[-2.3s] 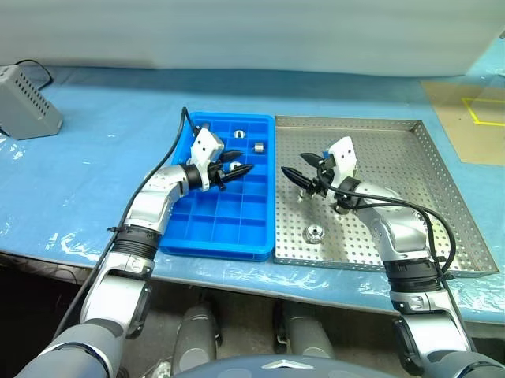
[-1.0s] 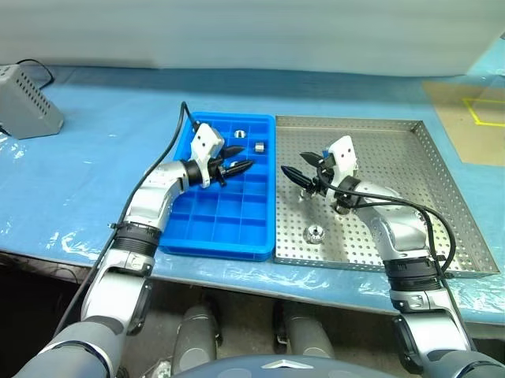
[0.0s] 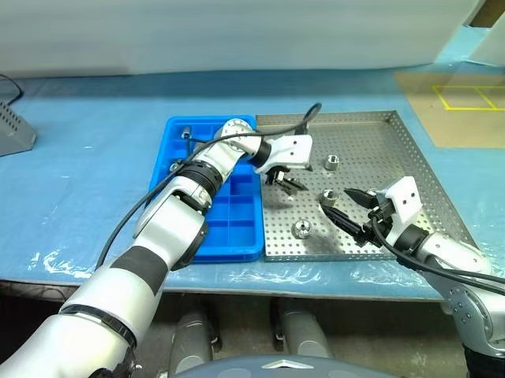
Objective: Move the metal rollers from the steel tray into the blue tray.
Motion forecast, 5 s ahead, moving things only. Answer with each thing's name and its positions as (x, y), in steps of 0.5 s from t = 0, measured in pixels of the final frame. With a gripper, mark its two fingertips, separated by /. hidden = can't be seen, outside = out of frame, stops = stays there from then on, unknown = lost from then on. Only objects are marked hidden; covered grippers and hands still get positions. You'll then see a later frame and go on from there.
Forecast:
metal roller: (291, 187) (274, 187) (266, 185) (265, 184) (262, 185) (260, 187) (251, 174) (232, 158) (196, 173) (198, 187) (194, 193)
metal roller: (302, 229) (287, 226) (281, 224) (281, 224) (279, 224) (278, 224) (280, 224) (291, 226) (332, 239) stops
metal roller: (328, 198) (309, 192) (302, 191) (301, 191) (300, 190) (298, 190) (301, 191) (313, 194) hidden hidden hidden
metal roller: (332, 162) (310, 158) (301, 156) (300, 155) (298, 155) (296, 155) (299, 156) hidden (376, 179) stops
metal roller: (372, 196) (350, 187) (340, 184) (340, 184) (338, 184) (337, 183) hidden hidden (414, 223) stops
metal roller: hidden (368, 190) (368, 189) (367, 189) (366, 188) (364, 187) hidden hidden (444, 238) stops
left gripper: (309, 190)/(312, 169) (290, 196)/(297, 177) (277, 194)/(284, 177) (266, 195)/(273, 179) (264, 196)/(271, 181) (262, 196)/(268, 183) (254, 183)/(259, 168) (238, 166)/(236, 149) (206, 180)/(200, 165) (207, 193)/(202, 178) (203, 199)/(199, 185)
right gripper: (320, 205)/(343, 190) (325, 209)/(350, 196) (324, 210)/(350, 197) (322, 209)/(348, 196) (323, 209)/(349, 196) (324, 209)/(350, 197) (306, 192)/(329, 178) (264, 167)/(281, 146) (212, 180)/(219, 155) (212, 187)/(219, 161) (217, 189)/(225, 164)

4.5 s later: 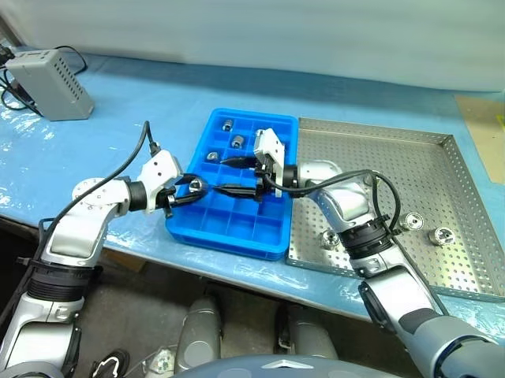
metal roller: (198, 187) (194, 193) (201, 195) (194, 198) hidden (153, 217) (147, 223) (141, 227) hidden hidden hidden
metal roller: (330, 239) (330, 239) (331, 239) (325, 237) (312, 232) (295, 227) (282, 224) (273, 219) (270, 206) (262, 187) (234, 183)
metal roller: hidden hidden hidden (350, 208) (339, 204) (319, 196) (303, 190) (294, 186) (293, 184) (298, 186) hidden
metal roller: (372, 178) (372, 178) (375, 178) hidden (337, 165) (322, 161) (303, 157) (292, 153) (290, 150) (296, 152) (334, 162)
metal roller: (411, 222) (412, 222) (414, 223) hidden (378, 199) (362, 192) (343, 185) (331, 178) (330, 175) (336, 178) (373, 197)
metal roller: (442, 236) (442, 236) (443, 237) hidden hidden (380, 193) (370, 190) (356, 179) (355, 175) hidden hidden
left gripper: (207, 193)/(202, 178) (203, 199)/(199, 185) (205, 192)/(199, 169) (238, 183)/(233, 155) (280, 200)/(285, 172) (295, 230)/(306, 202) (288, 239)/(299, 215) (281, 232)/(287, 213) (280, 217)/(282, 201) (276, 197)/(277, 181) (251, 190)/(248, 174)
right gripper: (212, 187)/(219, 161) (217, 189)/(225, 164) (227, 183)/(235, 159) (267, 177)/(280, 156) (307, 181)/(328, 164) (323, 196)/(348, 182) (328, 203)/(354, 189) (326, 200)/(350, 186) (316, 197)/(339, 182) (297, 194)/(316, 177) (263, 196)/(275, 175)

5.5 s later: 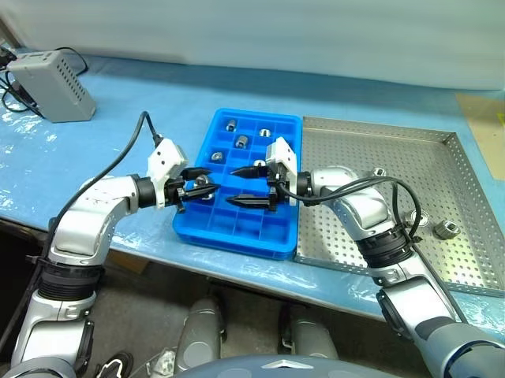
metal roller: (207, 195) (201, 195) (200, 196) (199, 196) (197, 195) hidden (170, 207) (159, 214) (151, 218) stops
metal roller: (202, 183) (211, 178) (218, 172) (225, 177) (225, 179) (222, 179) (206, 183) (185, 189) (178, 192) stops
metal roller: hidden hidden hidden hidden hidden (353, 205) (338, 199) (318, 192) (311, 189) stops
metal roller: (379, 175) (373, 174) (370, 173) (369, 173) (367, 172) hidden (332, 160) hidden hidden (312, 154) (310, 154)
metal roller: (417, 219) (412, 217) (410, 216) (409, 215) (408, 213) (401, 211) (382, 200) (360, 189) (351, 185) stops
metal roller: (447, 230) (442, 228) (440, 227) (439, 226) (436, 224) hidden hidden (377, 188) stops
left gripper: (221, 186)/(213, 171) (229, 179)/(219, 167) (235, 173)/(225, 162) (241, 178)/(230, 167) (244, 167)/(228, 151) (276, 159)/(261, 138) (321, 179)/(311, 154) (332, 190)/(324, 168) (324, 192)/(318, 173) (318, 198)/(315, 180) (312, 197)/(311, 179)
right gripper: (225, 199)/(230, 172) (228, 198)/(234, 172) (233, 197)/(239, 172) (233, 196)/(240, 171) (242, 192)/(249, 168) (281, 178)/(295, 158) (325, 178)/(347, 161) (341, 184)/(366, 170) (340, 185)/(366, 171) (336, 185)/(362, 170) (333, 184)/(359, 169)

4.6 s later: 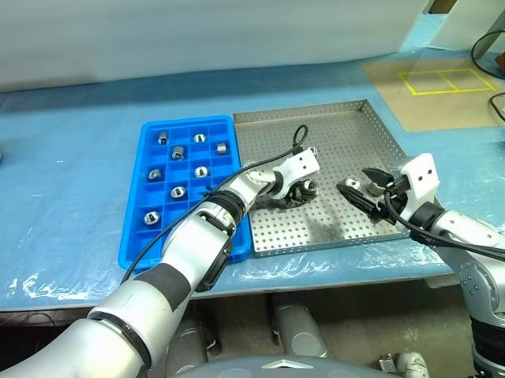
metal roller: (151, 218) (151, 219) (151, 219) hidden (198, 195) (198, 195) (196, 195) (196, 195) hidden (194, 195) (190, 197)
metal roller: (178, 192) (177, 193) (178, 192) hidden (226, 177) hidden (223, 178) (223, 178) (221, 179) (222, 179) hidden
metal roller: (310, 188) (308, 188) (303, 180) (277, 153) (232, 154) (224, 177) (215, 204) (211, 217) (213, 220) (214, 222) (210, 224)
metal roller: (312, 154) (309, 154) (309, 154) (311, 154) hidden hidden hidden hidden hidden hidden (353, 169)
metal roller: (351, 184) (349, 183) (350, 183) hidden hidden (410, 213) hidden hidden hidden hidden (391, 208)
metal roller: (376, 188) (374, 187) (373, 187) hidden (436, 223) (437, 224) (436, 224) (434, 223) (432, 222) hidden hidden
left gripper: (314, 198)/(313, 180) (312, 197)/(311, 179) (308, 189)/(306, 172) (285, 162)/(279, 145) (240, 164)/(231, 146) (231, 187)/(222, 169) (221, 215)/(216, 196) (217, 229)/(212, 205) (218, 234)/(212, 201) (233, 198)/(223, 166) (265, 187)/(254, 158)
right gripper: (336, 184)/(362, 169) (333, 184)/(358, 169) (328, 182)/(353, 167) (295, 171)/(314, 151) (250, 178)/(258, 152) (234, 183)/(240, 157) (235, 186)/(241, 161) (238, 193)/(241, 167) (239, 200)/(241, 174) (262, 180)/(269, 157) (310, 155)/(328, 145)

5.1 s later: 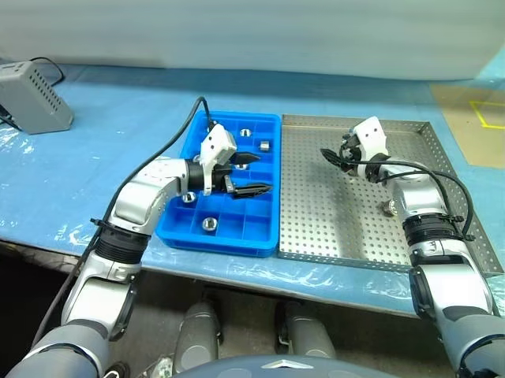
metal roller: (189, 197) (189, 197) (189, 197) (187, 198) (193, 195) (193, 195) (190, 198) (182, 201) stops
metal roller: (353, 169) (352, 169) (352, 169) (294, 167) (263, 173) (262, 181) (260, 183) (253, 183) stops
metal roller: (391, 208) (390, 208) (390, 208) hidden (403, 212) (401, 211) (394, 209) (387, 204) (388, 202) (383, 200) (353, 194)
left gripper: (272, 187)/(261, 158) (272, 189)/(260, 161) (274, 191)/(262, 164) (235, 170)/(222, 141) (220, 174)/(205, 147) (224, 176)/(207, 150) (243, 177)/(229, 149) (257, 177)/(244, 148) (257, 177)/(245, 148) (256, 178)/(244, 149) (245, 178)/(235, 150)
right gripper: (320, 150)/(342, 143) (335, 165)/(353, 156) (336, 167)/(351, 160) (276, 170)/(285, 157) (245, 179)/(251, 164) (245, 179)/(252, 160) (318, 188)/(329, 172) (360, 196)/(376, 182) (366, 202)/(383, 188) (368, 200)/(379, 190) (339, 194)/(348, 183)

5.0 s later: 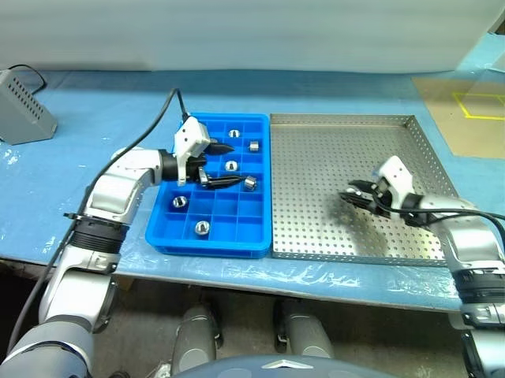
metal roller: (180, 202) (186, 200) (192, 197) (196, 196) (187, 199) (178, 203) (178, 203) (180, 202) (174, 205) (192, 198) (196, 196)
metal roller: (207, 183) (213, 181) (220, 180) (224, 179) (219, 180) hidden hidden hidden (202, 183) (219, 180) (223, 178)
metal roller: (202, 228) (207, 227) (212, 226) (216, 224) (208, 229) (200, 231) (200, 231) (202, 230) (197, 232) (211, 228) (215, 225)
metal roller: (250, 183) (256, 183) (263, 183) (267, 183) (257, 183) (248, 183) (249, 183) (250, 183) (245, 183) (262, 182) hidden
metal roller: (353, 194) (319, 207) (286, 221) (260, 234) (254, 235) (245, 232) (245, 232) (246, 232) (242, 232) (256, 232) (259, 231)
metal roller: hidden hidden hidden hidden (421, 215) (407, 206) (412, 207) (412, 207) (352, 177) (255, 183) (241, 193)
left gripper: (245, 178)/(235, 150) (239, 191)/(230, 160) (232, 203)/(224, 171) (233, 198)/(224, 165) (260, 192)/(254, 161) (271, 193)/(266, 163) (269, 194)/(264, 162) (265, 193)/(261, 163) (241, 186)/(236, 156) (197, 210)/(190, 179) (202, 209)/(193, 176)
right gripper: (339, 194)/(348, 183) (312, 204)/(318, 188) (286, 215)/(288, 193) (275, 207)/(279, 183) (350, 186)/(366, 169) (396, 204)/(417, 191) (399, 206)/(417, 196) (394, 207)/(409, 198) (335, 181)/(345, 169) (241, 193)/(241, 176) (229, 202)/(229, 186)

